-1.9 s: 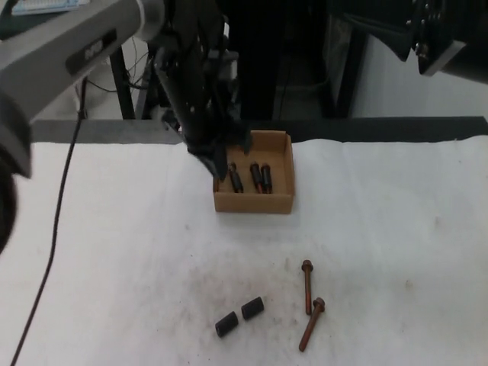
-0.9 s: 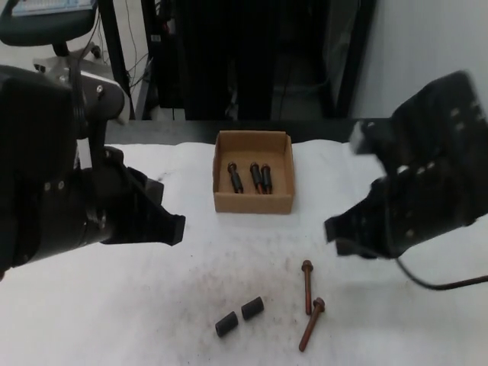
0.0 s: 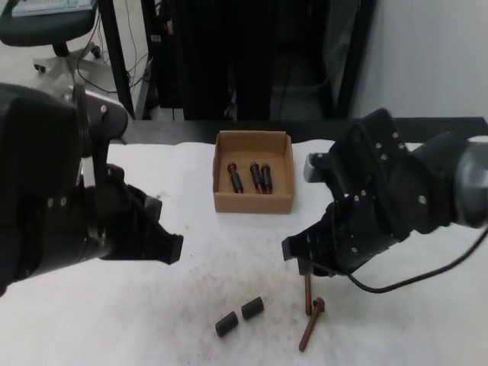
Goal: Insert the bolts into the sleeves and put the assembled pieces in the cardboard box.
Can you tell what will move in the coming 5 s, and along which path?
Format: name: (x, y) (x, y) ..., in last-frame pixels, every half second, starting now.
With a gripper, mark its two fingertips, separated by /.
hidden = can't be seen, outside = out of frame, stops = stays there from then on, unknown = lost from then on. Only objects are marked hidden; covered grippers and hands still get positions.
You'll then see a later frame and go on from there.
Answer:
left gripper: (159, 210)/(148, 201) (158, 221)/(147, 212) (157, 226)/(146, 217) (157, 226)/(146, 217) (157, 226)/(146, 217) (157, 226)/(146, 217) (157, 226)/(146, 217) (156, 231)/(146, 222) stops
right gripper: (302, 274)/(312, 265) (306, 281)/(316, 272) (307, 286)/(318, 277) (306, 288)/(317, 280) (304, 290)/(316, 284) (303, 290)/(316, 284) (302, 292)/(314, 287) (299, 280)/(310, 275) (296, 282)/(307, 277) stops

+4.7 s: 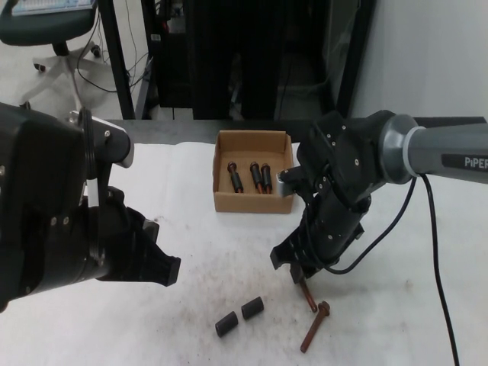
rusty bolt: (303, 287) (303, 286) (302, 284) (303, 280) (303, 274) (335, 135) (359, 96) stops
left gripper: (156, 233)/(146, 223) (156, 233)/(146, 223) (156, 233)/(146, 223) (159, 234)/(148, 224) (162, 236)/(151, 226) (214, 250)/(203, 239) (247, 271)/(233, 259) (250, 303)/(235, 292) (252, 311)/(238, 300) (255, 319)/(241, 308) (256, 322)/(242, 312)
right gripper: (295, 282)/(307, 277) (294, 286)/(307, 279) (294, 289)/(307, 282) (295, 284)/(306, 278) (297, 277)/(307, 271) (327, 135)/(337, 127) (350, 94)/(359, 85) stops

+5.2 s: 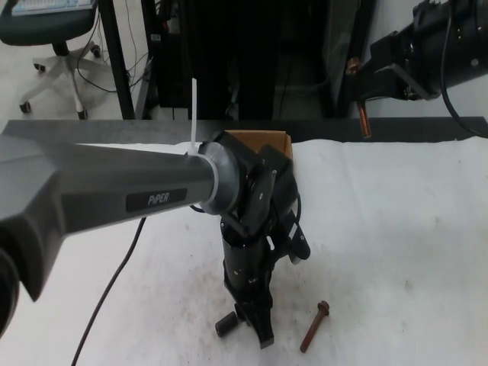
left gripper: (256, 322)/(242, 312) (254, 317)/(239, 307) (258, 315)/(243, 305) (257, 316)/(243, 306) (255, 314)/(244, 305) (257, 297)/(248, 288) (251, 174)/(243, 165) (256, 60)/(247, 50) (270, 17)/(261, 9) (255, 35)/(244, 24) (235, 9)/(225, 1)

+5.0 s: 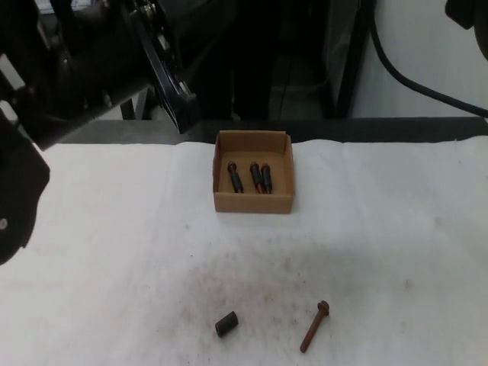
rusty bolt: hidden hidden hidden hidden hidden hidden (198, 10) (200, 30) (215, 72) (231, 114) (244, 151)
black sleeve: hidden hidden hidden hidden hidden hidden (199, 5) (201, 18) (217, 63) (232, 107) (244, 145)
left gripper: (235, 9)/(225, 1) (233, 6)/(223, 0) (228, 3)/(217, 0) (215, 6)/(205, 0) (212, 9)/(202, 1) (209, 13)/(198, 3) (205, 12)/(195, 3) (205, 25)/(195, 16) (220, 68)/(211, 60) (235, 111)/(226, 105) (246, 145)/(237, 140)

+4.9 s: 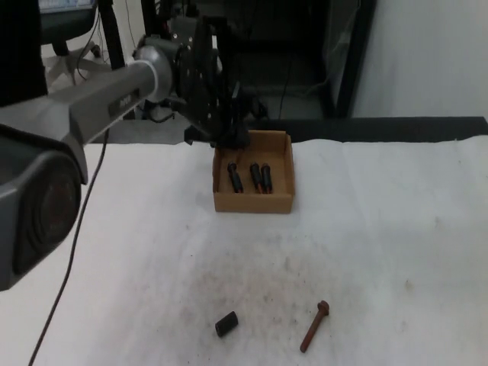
rusty bolt: (243, 148) (245, 161) (247, 174) hidden hidden hidden hidden hidden (247, 177) stops
black sleeve: (244, 143) (245, 156) (245, 170) hidden hidden hidden hidden hidden hidden hidden (246, 172)
left gripper: (247, 146)/(239, 140) (240, 143)/(231, 137) (233, 140)/(223, 133) (247, 205)/(232, 198) (281, 274)/(266, 266) (318, 321)/(305, 312) (326, 316)/(312, 304) (326, 327)/(311, 315) (326, 338)/(310, 326) (326, 337)/(312, 327) (320, 324)/(308, 315)
right gripper: outside outside (355, 3)/(361, 0) (386, 102)/(390, 92) (413, 156)/(415, 141) (430, 163)/(431, 145) stops

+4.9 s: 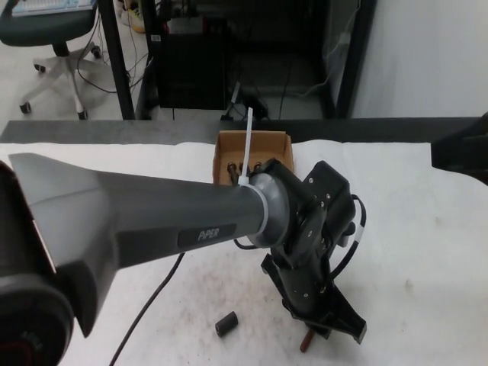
rusty bolt: (315, 326) hidden hidden (132, 193) (120, 195) stops
left gripper: (326, 337)/(313, 328) (299, 271)/(288, 264) (273, 205)/(264, 200) (141, 187)/(132, 180) (130, 197)/(121, 188) (128, 200)/(118, 190) stops
right gripper: (432, 163)/(433, 146) (433, 169)/(433, 152) (434, 175)/(434, 157) (358, 222)/(361, 204) (245, 284)/(253, 274) (228, 314)/(238, 303) (222, 328)/(236, 315) (215, 339)/(233, 324) (214, 339)/(233, 324) (213, 337)/(232, 323) (215, 347)/(230, 329)

